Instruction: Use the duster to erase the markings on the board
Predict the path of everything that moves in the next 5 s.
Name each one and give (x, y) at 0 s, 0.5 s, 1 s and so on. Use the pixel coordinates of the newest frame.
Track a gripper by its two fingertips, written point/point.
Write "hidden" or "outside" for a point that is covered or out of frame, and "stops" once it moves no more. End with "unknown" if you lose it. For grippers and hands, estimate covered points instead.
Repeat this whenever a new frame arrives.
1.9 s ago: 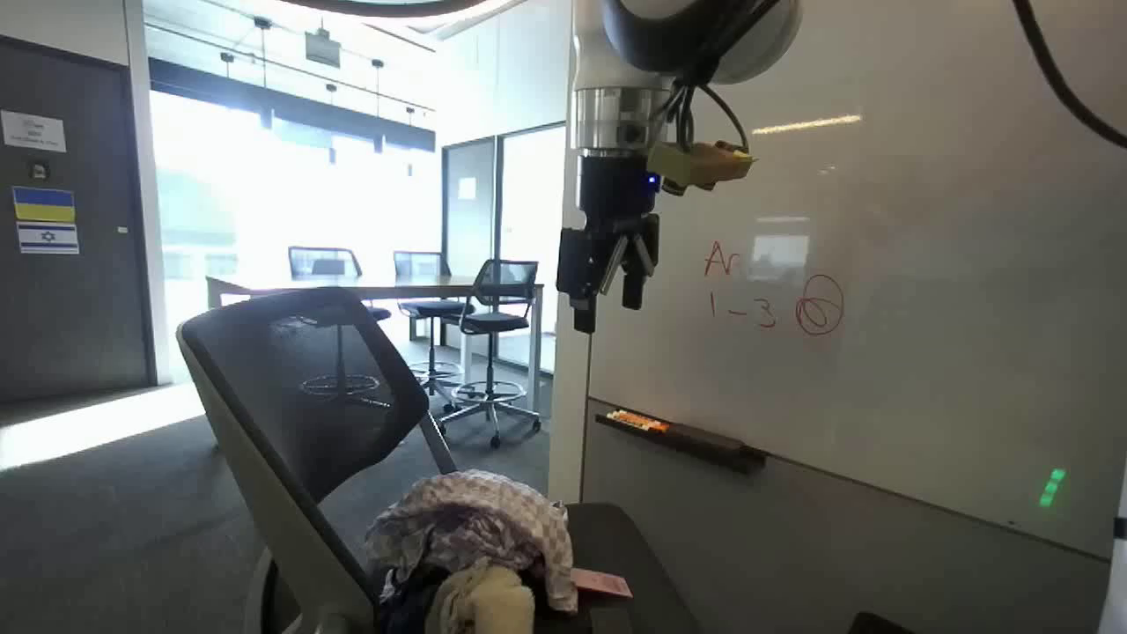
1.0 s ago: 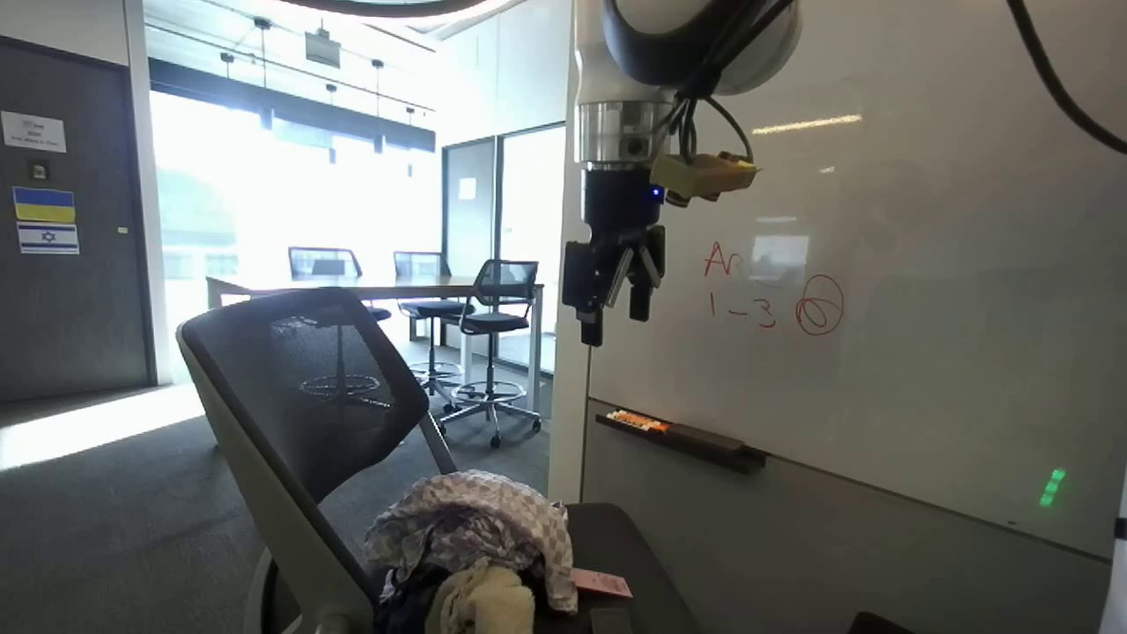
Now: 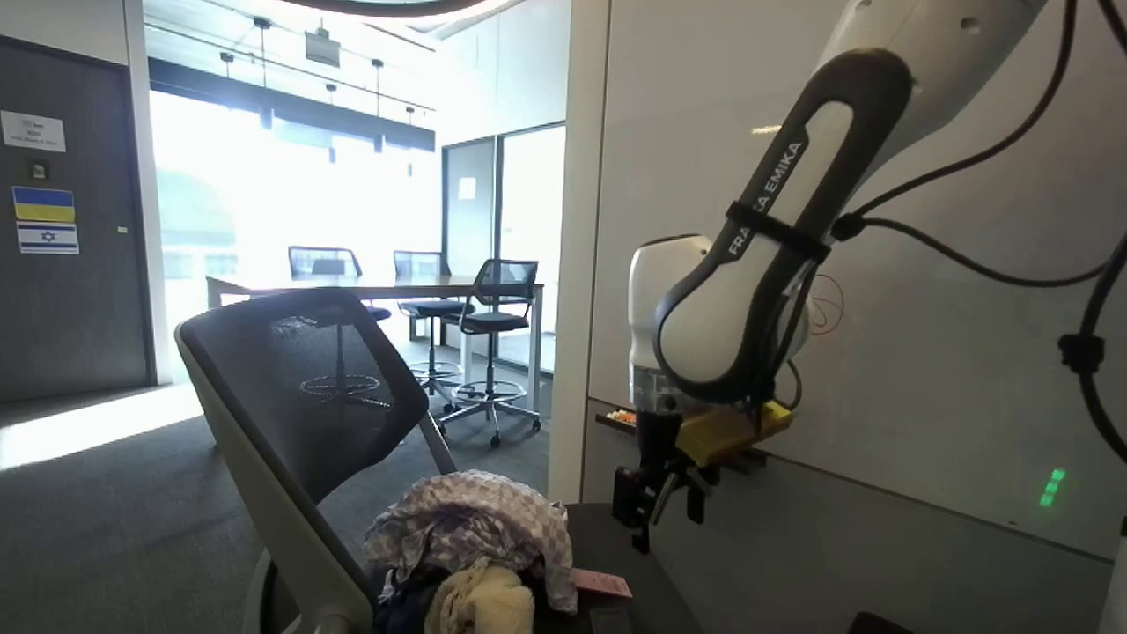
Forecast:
black duster: (613, 629) (613, 629) (613, 629) (613, 629) (613, 629) (618, 609) (615, 485) (636, 401) (667, 340) (698, 280) (721, 263)
gripper: (693, 519)/(644, 548) (706, 589)/(647, 622) (661, 617)/outside outside outside (640, 615)/outside (623, 460)/(604, 492) (619, 339)/(607, 370) (649, 263)/(639, 294) (693, 248)/(681, 278) (723, 236)/(710, 265)

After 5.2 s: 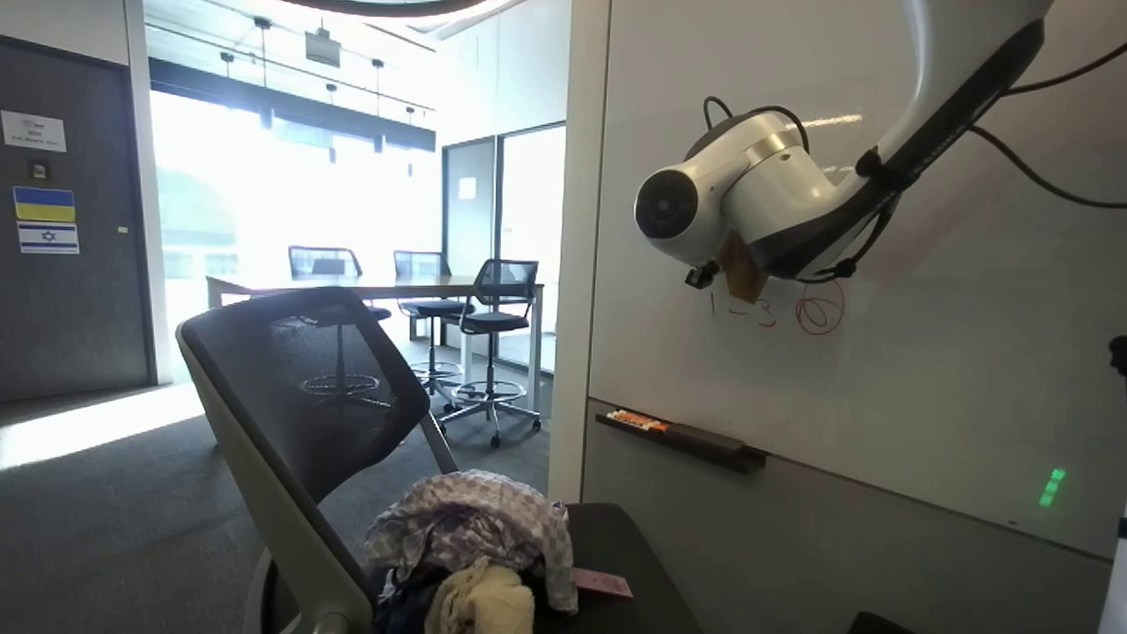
gripper: (730, 237)/(716, 266) (739, 257)/(724, 285) (741, 272)/(728, 300) (774, 302)/(762, 332) (796, 307)/(781, 336) (812, 301)/(792, 329) (814, 256)/(790, 283) (828, 215)/(801, 241) (821, 220)/(799, 248) (816, 247)/(796, 275) (817, 259)/(797, 287)

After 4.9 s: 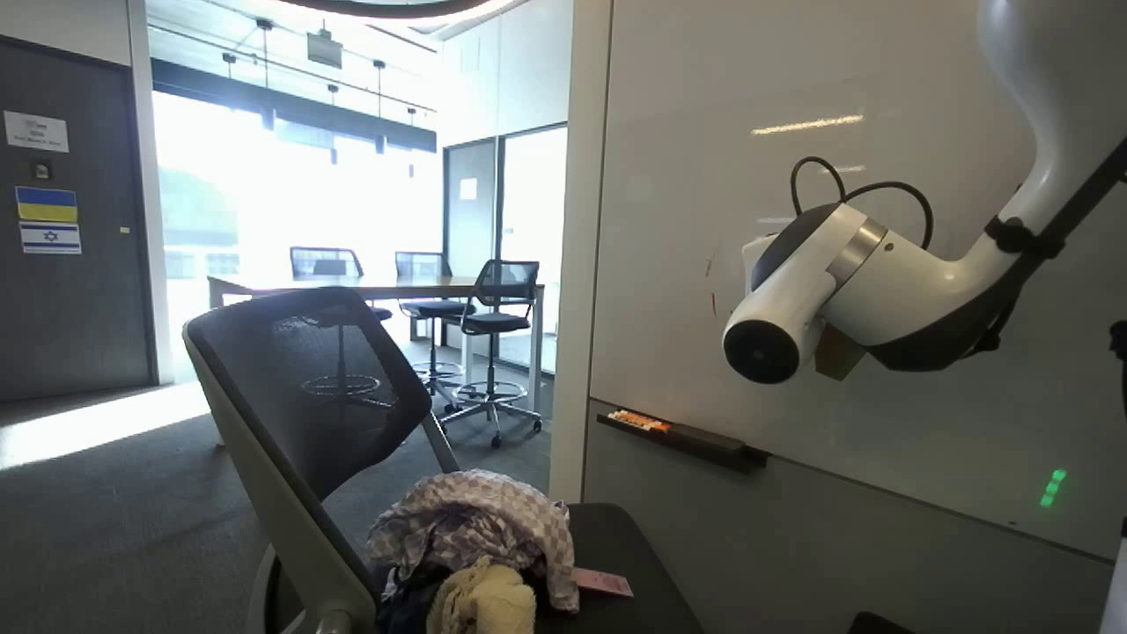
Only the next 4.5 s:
black duster: hidden hidden hidden hidden (722, 449) (705, 521) (664, 565) (661, 609) (659, 625) (659, 627)
gripper: (817, 256)/(797, 284) (814, 293)/(797, 322) (807, 325)/(791, 354) (779, 375)/(764, 404) (743, 428)/(728, 457) (727, 513)/(711, 542) (681, 562)/(662, 590) (684, 620)/outside outside (673, 581)/(633, 621)

